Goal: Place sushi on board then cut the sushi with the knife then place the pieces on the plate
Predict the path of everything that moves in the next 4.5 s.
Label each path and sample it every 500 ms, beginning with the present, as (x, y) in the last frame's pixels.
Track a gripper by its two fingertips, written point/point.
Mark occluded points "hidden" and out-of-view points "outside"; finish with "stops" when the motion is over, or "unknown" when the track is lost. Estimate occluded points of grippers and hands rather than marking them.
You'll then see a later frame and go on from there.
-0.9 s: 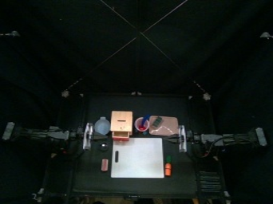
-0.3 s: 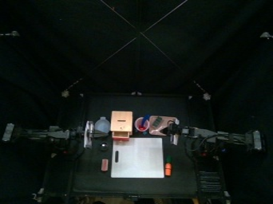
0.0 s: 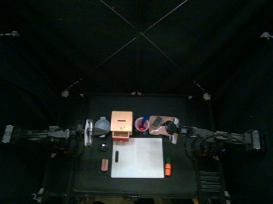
dark green sushi roll: (157, 122) (157, 122) (157, 122) (157, 122) (157, 122) (158, 123) (160, 129) (161, 136) (155, 147) (150, 156)
robot's left gripper: (105, 132)/(105, 132) (105, 128)/(105, 128) (104, 127)/(104, 127) (104, 124)/(104, 124) (103, 122)/(103, 122) (103, 123)/(103, 123) (103, 122)/(103, 122) (103, 121)/(103, 121) (101, 118)/(101, 118) (101, 117)/(101, 117)
robot's right gripper: (161, 136)/(162, 126) (167, 134)/(167, 124) (166, 130)/(163, 121) (166, 126)/(161, 119) (163, 127)/(157, 120) (164, 127)/(159, 121) (167, 129)/(164, 122) (165, 144)/(162, 137) (155, 154)/(158, 146) (145, 158)/(153, 156)

